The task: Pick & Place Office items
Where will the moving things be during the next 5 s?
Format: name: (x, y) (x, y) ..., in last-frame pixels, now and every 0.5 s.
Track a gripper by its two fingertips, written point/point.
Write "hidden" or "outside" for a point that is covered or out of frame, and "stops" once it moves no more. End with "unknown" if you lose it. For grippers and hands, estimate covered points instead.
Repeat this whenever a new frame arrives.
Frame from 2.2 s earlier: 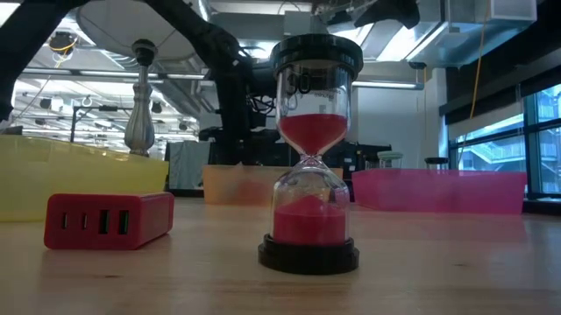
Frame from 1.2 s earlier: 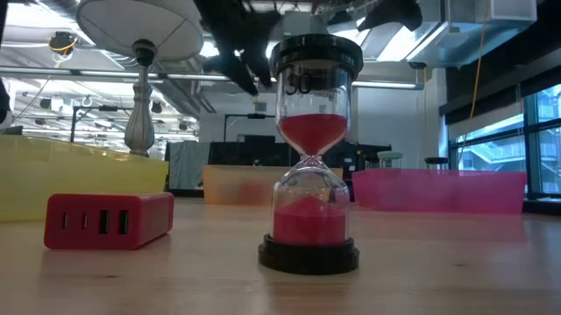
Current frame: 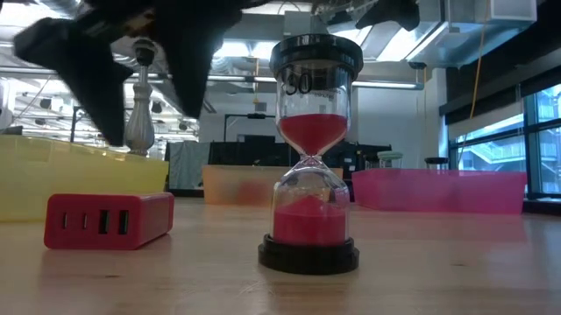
red USB charger: (109, 221) (109, 221) (104, 221) (103, 214) hidden hidden hidden (256, 125) (245, 154) (240, 165) (250, 173)
robot's left gripper: (117, 150)/(188, 124) (72, 208)/(164, 201) (71, 226)/(156, 223) (88, 217)/(148, 214) (287, 71)/(323, 48) (290, 90)/(312, 83) (266, 109)/(285, 107) (254, 123)/(272, 123) (240, 154)/(260, 154) (231, 166)/(251, 167) (240, 166)/(263, 166)

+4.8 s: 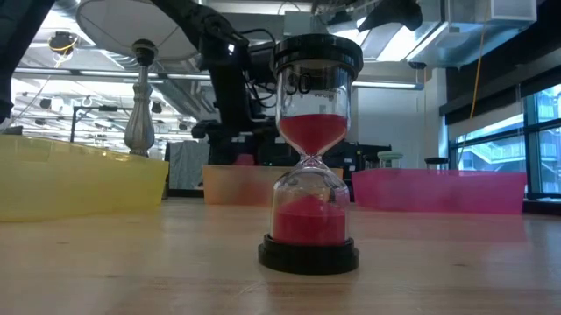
red USB charger: (245, 165) (258, 185) (262, 192) stops
robot's left gripper: (238, 166)/(258, 166) (253, 153)/(277, 150) (278, 86)/(300, 64) (102, 12)/outside outside outside outside outside outside outside outside

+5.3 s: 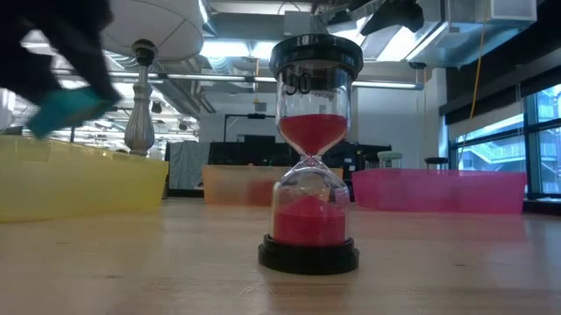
teal block: (68, 110) (166, 127) (138, 132) (110, 112) (66, 129) (58, 147) hidden hidden hidden hidden hidden
robot's left gripper: (81, 127)/(108, 106) (171, 128)/(193, 116) (132, 135)/(154, 132) (118, 102)/(138, 99) (54, 125)/(75, 131) (50, 163)/(68, 174) (42, 166)/(61, 179) (30, 159)/(56, 174) (110, 95)/(139, 91) (174, 62)/(198, 44) (219, 10)/outside
robot's right gripper: (350, 10)/(362, 34) (350, 10)/(362, 34) (350, 11)/(361, 34) (350, 15)/(363, 35) (350, 14)/(363, 35) (350, 14)/(363, 35) (350, 14)/(363, 35) (350, 12)/(362, 34) outside/(400, 12) outside outside

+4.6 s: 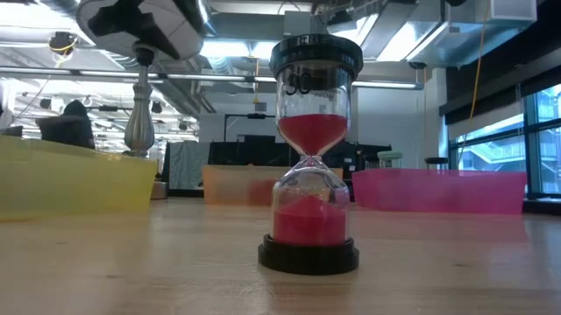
white block: hidden hidden hidden hidden hidden hidden (352, 2) (347, 10) (327, 22) (313, 28) (309, 30)
robot's left gripper: (180, 59)/(204, 40) (220, 6)/outside outside outside outside outside outside (302, 17)/outside (329, 40)/(347, 1) (320, 56)/(336, 26) (324, 45)/(332, 31)
robot's right gripper: outside outside outside outside outside outside/(510, 24) outside/(376, 12) (350, 4)/(349, 22) (346, 42)/(343, 55) (343, 45)/(341, 58) (342, 48)/(341, 61)

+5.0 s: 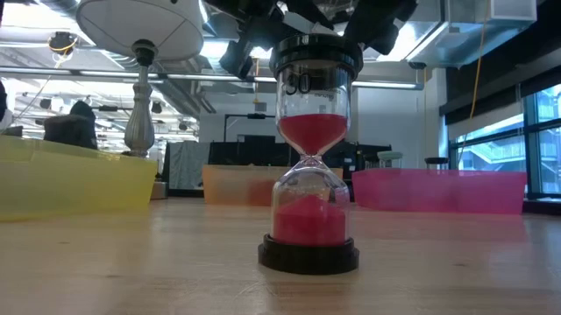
white block: (309, 30) (309, 29) (310, 29) (310, 29) (184, 60) (58, 92) hidden hidden hidden hidden hidden
robot's left gripper: (324, 45)/(332, 31) (321, 48)/(328, 35) (321, 48)/(328, 37) (316, 54)/(323, 43) (218, 11)/outside (51, 81)/(58, 79) (78, 137)/(86, 139) (65, 168)/(74, 170) (68, 164)/(81, 167) (110, 125)/(129, 121) (192, 56)/(208, 33)
robot's right gripper: (342, 48)/(341, 61) (338, 52)/(338, 66) (339, 47)/(338, 70) (386, 39)/(377, 69) (415, 31)/(409, 57) (403, 42)/(402, 60) (399, 45)/(400, 60) (391, 46)/(395, 58) (387, 42)/(392, 56) (378, 29)/(381, 51) outside/(334, 9)

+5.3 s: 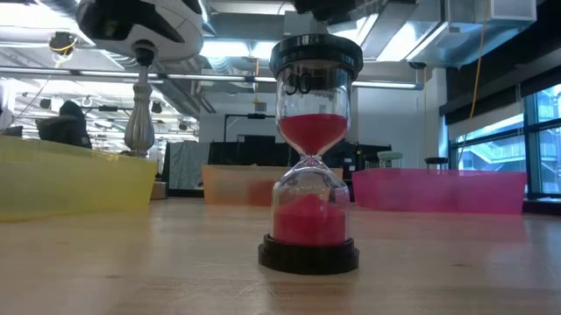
hourglass with red sand: (312, 155) (312, 155) (312, 155) (312, 155) (312, 155) (312, 155) (312, 155) (302, 156) (358, 143) (413, 131) (446, 123)
robot's left gripper: (182, 42)/(199, 16) (166, 46)/(182, 20) (164, 52)/(178, 29) (169, 53)/(184, 32) (171, 54)/(187, 32) (172, 54)/(188, 33) (170, 56)/(185, 36) (169, 56)/(185, 36) (169, 57)/(185, 36) (176, 55)/(193, 36) (185, 50)/(201, 34)
robot's right gripper: outside/(302, 9) outside outside outside/(274, 1) outside/(267, 45) outside/(269, 71) (331, 61)/(269, 111) (311, 77)/(278, 104) (330, 52)/(317, 70) (399, 84)/(397, 93) (448, 108)/(455, 113)

